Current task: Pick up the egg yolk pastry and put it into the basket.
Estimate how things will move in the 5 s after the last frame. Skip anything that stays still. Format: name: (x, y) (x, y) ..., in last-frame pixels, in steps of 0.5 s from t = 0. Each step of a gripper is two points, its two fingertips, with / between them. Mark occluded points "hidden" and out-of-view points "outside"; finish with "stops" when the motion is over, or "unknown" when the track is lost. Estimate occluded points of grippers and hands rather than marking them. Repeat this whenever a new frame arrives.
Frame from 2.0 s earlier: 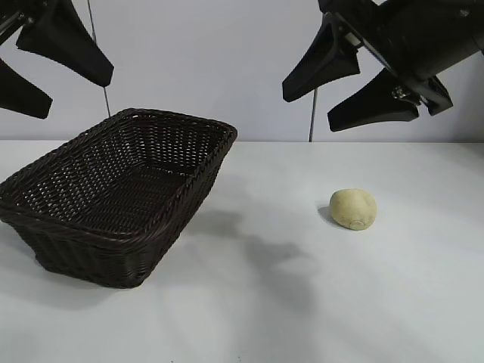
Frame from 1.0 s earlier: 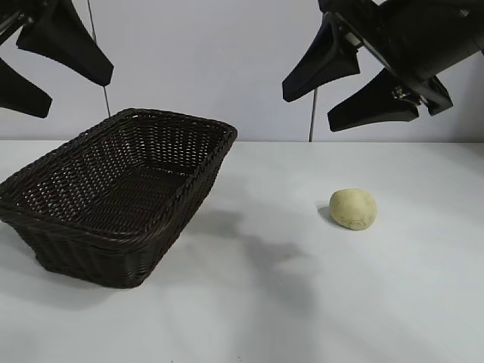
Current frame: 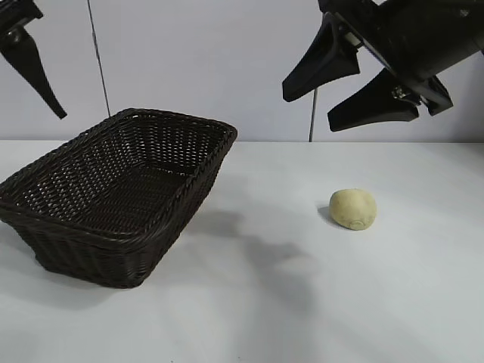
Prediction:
dark brown wicker basket: (117, 197) (117, 197) (117, 197) (126, 195) (146, 191) (166, 155) (176, 161) (189, 193) (189, 209) (195, 215) (197, 216)
left gripper: (64, 117)/(0, 147) (64, 157)/(0, 205) (91, 212)/(33, 274) (78, 233)/(58, 254) (75, 218)/(62, 230) (75, 169)/(64, 179) (77, 165)/(65, 173) (100, 189)/(86, 195) (106, 198)/(84, 203) (119, 199)/(76, 203) (116, 164)/(59, 179)

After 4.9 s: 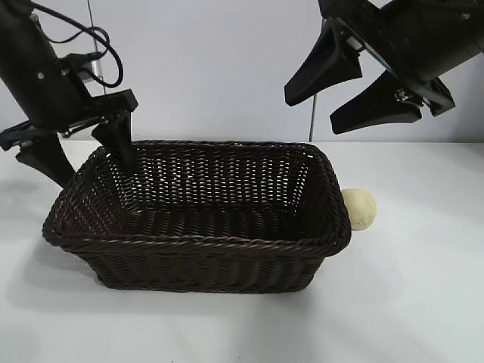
left gripper: (129, 171)/(72, 191) (74, 143)/(17, 141) (11, 132)/(0, 125) outside outside outside outside outside outside outside outside
right gripper: (287, 101)/(333, 129) (287, 101)/(333, 129) (287, 101)/(333, 129) (288, 101)/(334, 129) (288, 102)/(334, 129) (287, 103)/(334, 130) (287, 104)/(333, 131) (293, 105)/(340, 132) (316, 106)/(366, 130) (372, 87)/(422, 111) (400, 108)/(449, 131)

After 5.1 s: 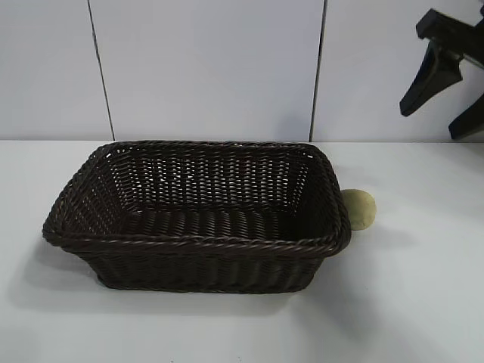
yellow egg yolk pastry: (352, 209) (352, 209) (352, 209) (352, 209) (354, 206) (382, 136) (333, 114) (232, 113) (209, 163) (209, 214) (208, 219)
right gripper: (403, 113)/(451, 136) (379, 176)/(424, 199) (358, 178)/(399, 204) (340, 192)/(375, 219) (351, 199)/(366, 203) (377, 130)/(393, 131) (327, 107)/(344, 107) (227, 107)/(243, 107) (206, 157)/(222, 159) (185, 153)/(238, 167) (162, 145)/(229, 169)

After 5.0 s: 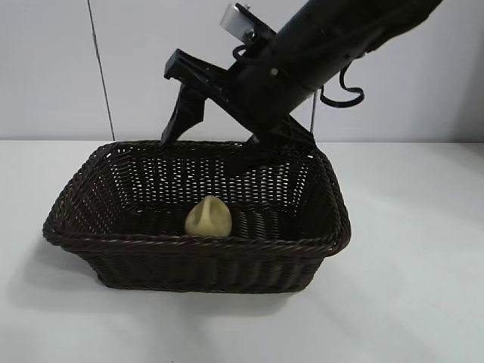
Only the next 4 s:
right gripper: (162, 145)/(229, 169) (227, 115)/(291, 135) (365, 115)/(427, 127) (440, 132)/(482, 138) outside outside outside outside outside

